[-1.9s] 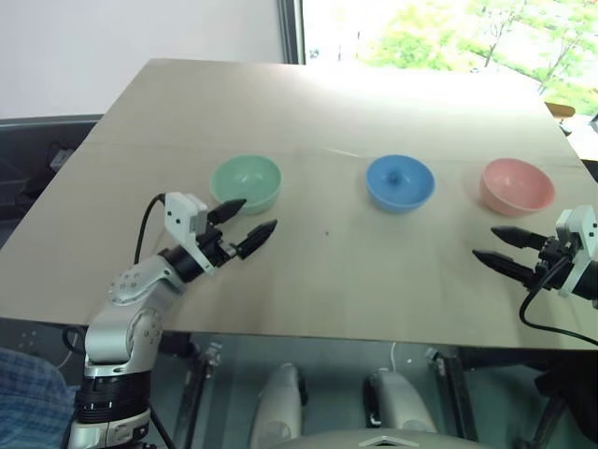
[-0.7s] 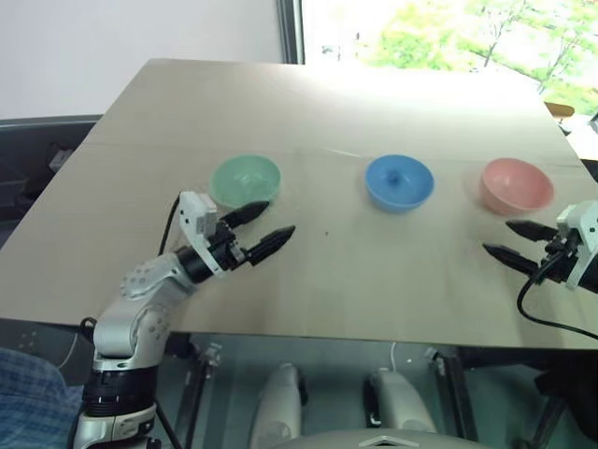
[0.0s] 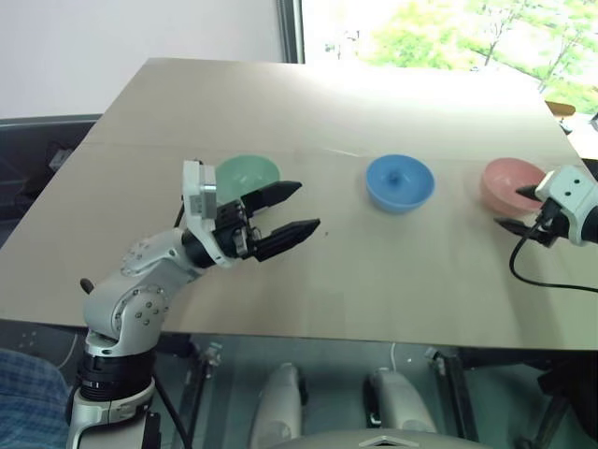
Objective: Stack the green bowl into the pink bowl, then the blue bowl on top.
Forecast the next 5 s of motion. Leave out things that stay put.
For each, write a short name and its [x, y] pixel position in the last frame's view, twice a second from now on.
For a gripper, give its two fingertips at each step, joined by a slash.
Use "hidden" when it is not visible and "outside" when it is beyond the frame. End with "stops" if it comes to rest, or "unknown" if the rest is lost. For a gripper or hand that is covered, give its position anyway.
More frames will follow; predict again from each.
pink bowl: [517, 188] [517, 188] [498, 184] [458, 178] [408, 188] [390, 223] [387, 247] [383, 249] [379, 251] stops
left gripper: [302, 184]/[320, 221] [306, 187]/[325, 223] [308, 188]/[327, 224] [307, 189]/[326, 224] [307, 190]/[326, 224] [309, 192]/[328, 228] [310, 194]/[329, 230] [297, 192]/[319, 224] [284, 190]/[309, 219] [274, 188]/[300, 214] [266, 190]/[292, 217]
right gripper: [515, 191]/[493, 220] [511, 193]/[492, 221] [494, 199]/[483, 216] [457, 202]/[451, 215] [413, 223]/[412, 232] [397, 232]/[406, 268] [388, 236]/[401, 291] [431, 212]/[435, 265] [474, 188]/[468, 239] [496, 173]/[485, 222] [494, 171]/[481, 219]

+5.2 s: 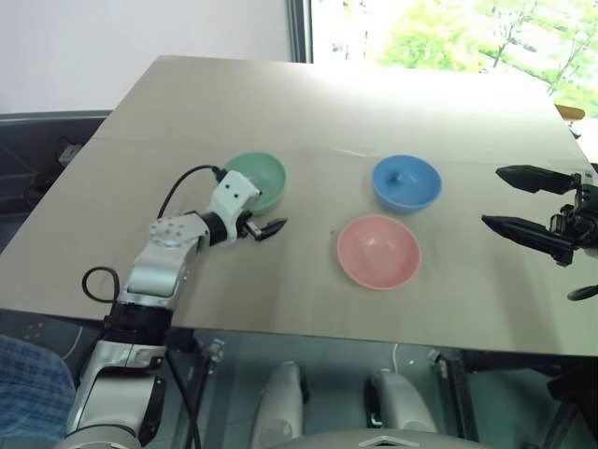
green bowl: [252, 182] [254, 182] [260, 170] [340, 179] [384, 216] [385, 247] [381, 248] stops
left gripper: [263, 193]/[288, 219] [274, 192]/[281, 200] [283, 182]/[291, 189] [348, 209]/[354, 219] [383, 250]/[383, 264] [396, 248]/[382, 288] [341, 196]/[346, 231] [286, 144]/[310, 173] [270, 149]/[293, 182] [262, 151]/[287, 185] [271, 157]/[294, 192]
right gripper: [495, 171]/[481, 218] [496, 177]/[480, 222] [499, 176]/[483, 221] [500, 178]/[485, 222] [500, 182]/[484, 225] [499, 186]/[483, 228] [481, 180]/[464, 223] [462, 174]/[445, 217] [411, 186]/[406, 225] [393, 195]/[394, 219] [397, 199]/[391, 210]

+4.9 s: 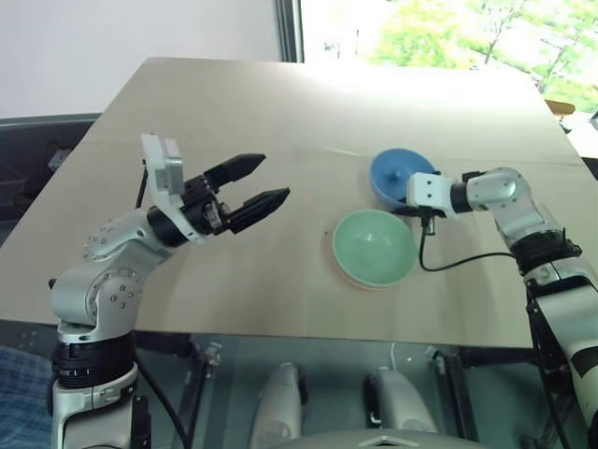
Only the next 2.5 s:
blue bowl: [404, 180] [401, 160] [389, 211] [380, 247] stops
left gripper: [266, 156]/[291, 190] [292, 161]/[306, 199] [311, 159]/[316, 199] [313, 164]/[318, 202] [289, 191]/[306, 224] [270, 208]/[293, 239]
right gripper: [397, 201]/[391, 211] [397, 189]/[392, 204] [388, 243]/[383, 259] [381, 229]/[390, 281] [437, 217]/[427, 262] [489, 239]/[474, 276]

